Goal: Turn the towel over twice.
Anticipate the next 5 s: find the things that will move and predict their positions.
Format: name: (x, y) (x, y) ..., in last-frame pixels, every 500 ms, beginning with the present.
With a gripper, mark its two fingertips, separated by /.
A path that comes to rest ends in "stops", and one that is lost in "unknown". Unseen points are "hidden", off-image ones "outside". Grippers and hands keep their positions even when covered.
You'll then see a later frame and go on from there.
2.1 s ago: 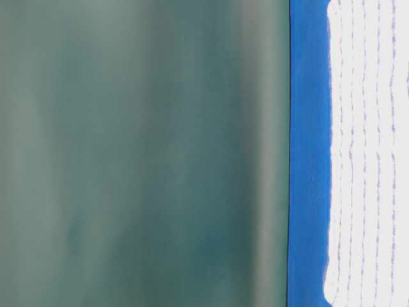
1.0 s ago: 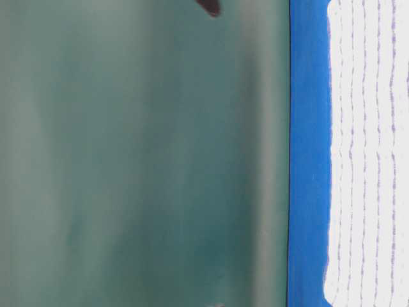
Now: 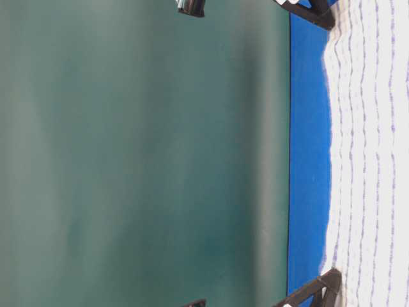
white towel with blue stripes: (370, 153) (358, 154) (326, 154) (289, 151) (251, 148) (262, 150) (335, 155) (370, 153) stops
left gripper: (337, 272)/(339, 279) (306, 270)/(308, 275) (250, 264)/(252, 268) (206, 257)/(209, 261) (162, 251)/(166, 255) (136, 248)/(140, 251) outside outside outside outside (222, 303)/(227, 306)
right gripper: (330, 27)/(333, 22) (306, 27)/(308, 22) (254, 27)/(256, 23) (207, 26)/(209, 21) (159, 24)/(162, 20) (131, 23)/(134, 19) outside outside outside outside (236, 9)/(243, 0)

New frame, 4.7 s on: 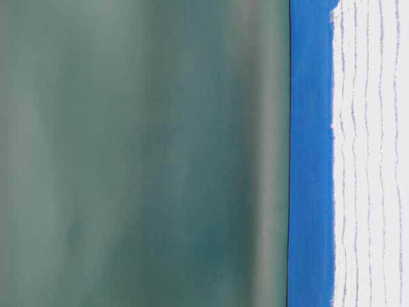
white towel with blue stripes: (372, 153) (372, 153) (372, 154) (371, 154) (371, 155) (352, 158) (300, 157) (268, 155) (260, 155) (264, 154) (312, 155)
left gripper: outside (222, 303)/(227, 306) (262, 300)/(266, 305) (302, 298)/(306, 303) (343, 295)/(346, 301) (290, 278)/(293, 283) (209, 253)/(211, 258) outside outside outside outside
right gripper: outside (236, 9)/(243, 0) (268, 15)/(273, 7) (299, 20)/(303, 14) (330, 26)/(332, 21) (294, 18)/(296, 13) (209, 34)/(212, 30) outside outside outside outside

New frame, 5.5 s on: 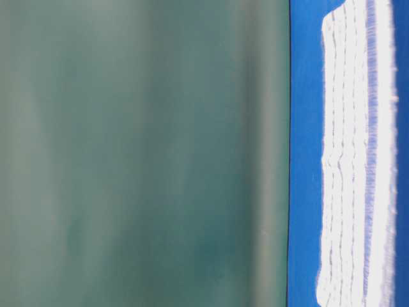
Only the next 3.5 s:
white towel with blue stripes: (359, 156) (367, 157) stops

